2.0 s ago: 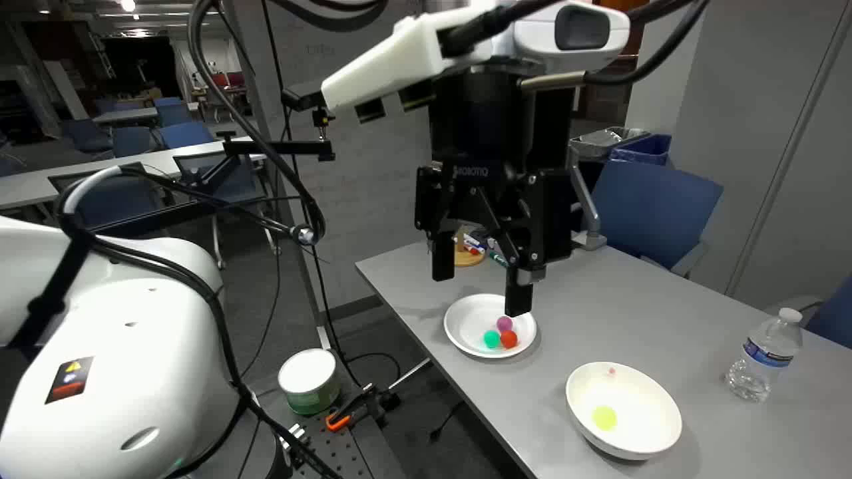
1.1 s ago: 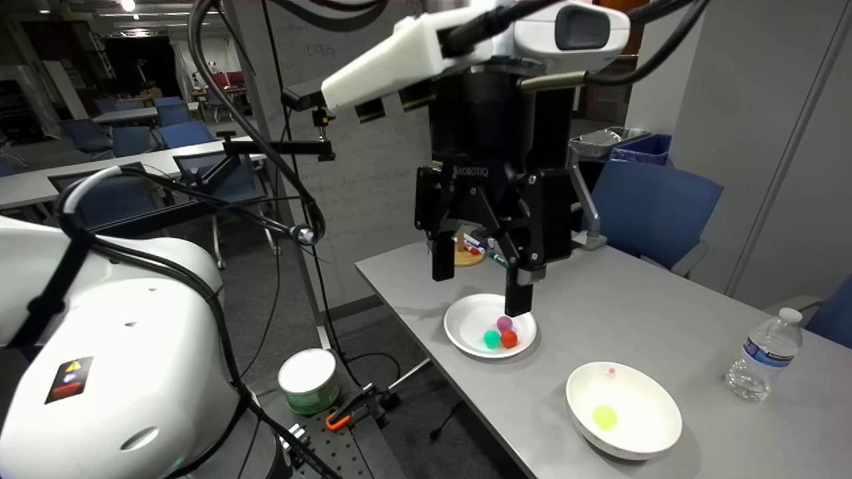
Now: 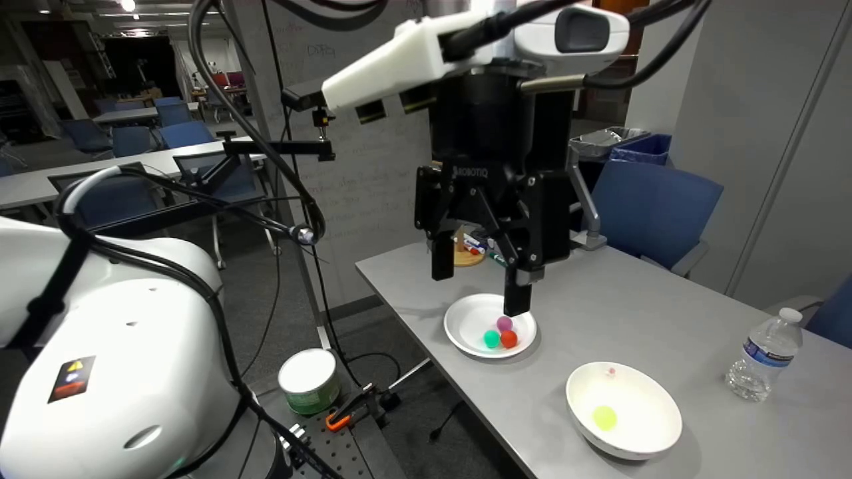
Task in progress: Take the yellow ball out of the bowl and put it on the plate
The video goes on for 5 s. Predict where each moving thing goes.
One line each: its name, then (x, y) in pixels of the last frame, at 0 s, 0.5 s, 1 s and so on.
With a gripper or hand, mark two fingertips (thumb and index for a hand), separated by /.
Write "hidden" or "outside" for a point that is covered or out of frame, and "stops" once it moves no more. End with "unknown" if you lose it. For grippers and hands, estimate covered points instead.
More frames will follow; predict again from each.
gripper: (512, 312)/(445, 279) (508, 294)/(446, 260) (544, 245)/(479, 220) (558, 236)/(492, 215) (608, 230)/(548, 212) (626, 268)/(574, 245) (615, 299)/(571, 270) stops

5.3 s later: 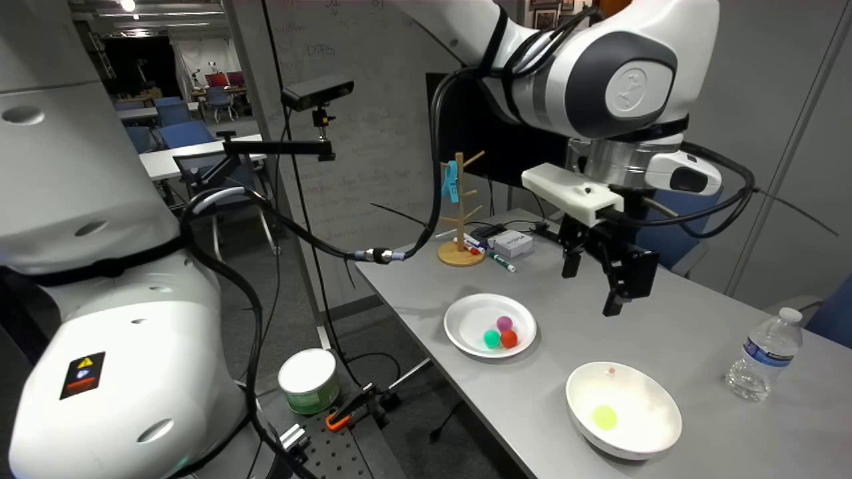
gripper: (608, 314)/(570, 279) (603, 324)/(575, 285) (602, 329)/(577, 289) (601, 342)/(579, 302) (613, 371)/(594, 329) (617, 404)/(600, 361) (617, 410)/(600, 367) (616, 412)/(600, 369) (612, 414)/(598, 372) (610, 421)/(599, 380) (610, 430)/(600, 388)

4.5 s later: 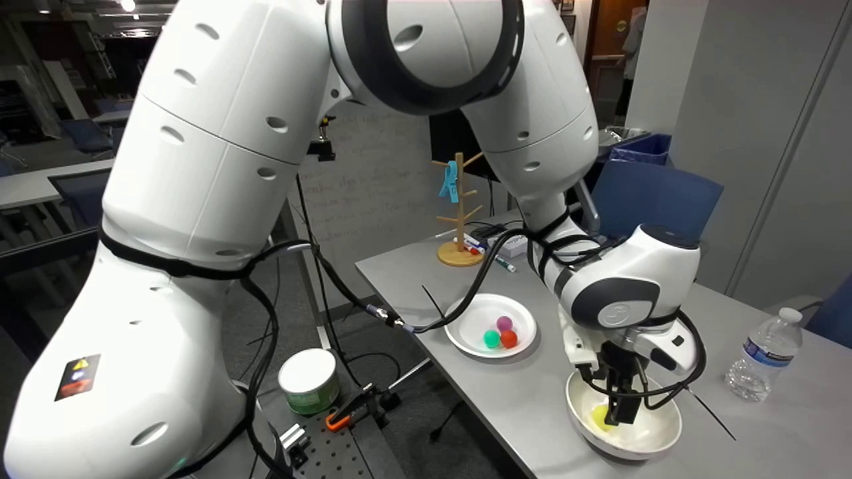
yellow ball: (604, 418) (604, 418) (604, 418) (604, 418) (604, 418) (604, 417) (603, 412) (602, 407) (596, 382) (581, 351) (541, 320)
gripper: (609, 422)/(598, 380) (611, 430)/(601, 388) (613, 435)/(605, 394) (614, 439)/(607, 397) (615, 437)/(608, 395) (612, 436)/(605, 395) (607, 425)/(603, 405) (606, 423)/(603, 406) (607, 404)/(605, 387) (589, 368)/(585, 351) (548, 331)/(542, 317)

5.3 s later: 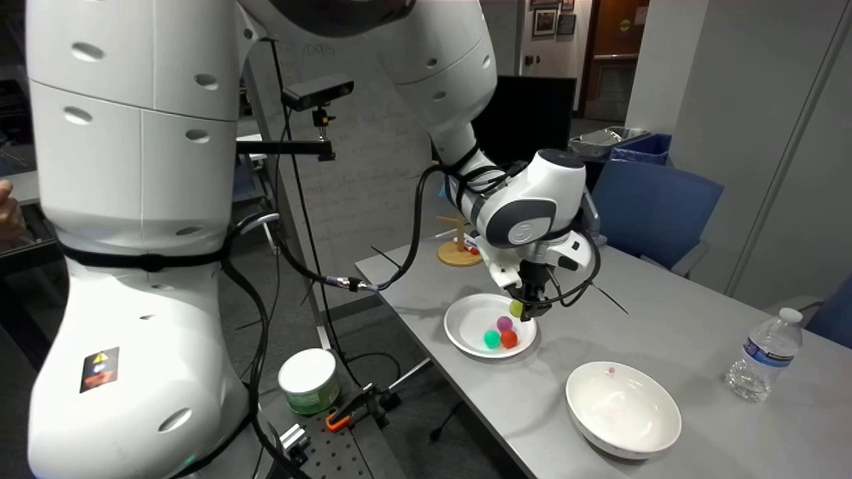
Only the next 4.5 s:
yellow ball: (518, 307) (500, 316) (503, 323) (503, 330) stops
human hand: (8, 184)/(16, 204) (35, 194)/(43, 212) (32, 188)/(33, 211) outside outside outside outside outside outside outside
gripper: (525, 320)/(518, 307) (505, 326)/(498, 315) (508, 328)/(500, 317) (517, 333)/(497, 309) (520, 332)/(498, 307) (526, 335)/(503, 308) (515, 327)/(490, 298) (494, 323)/(469, 294) stops

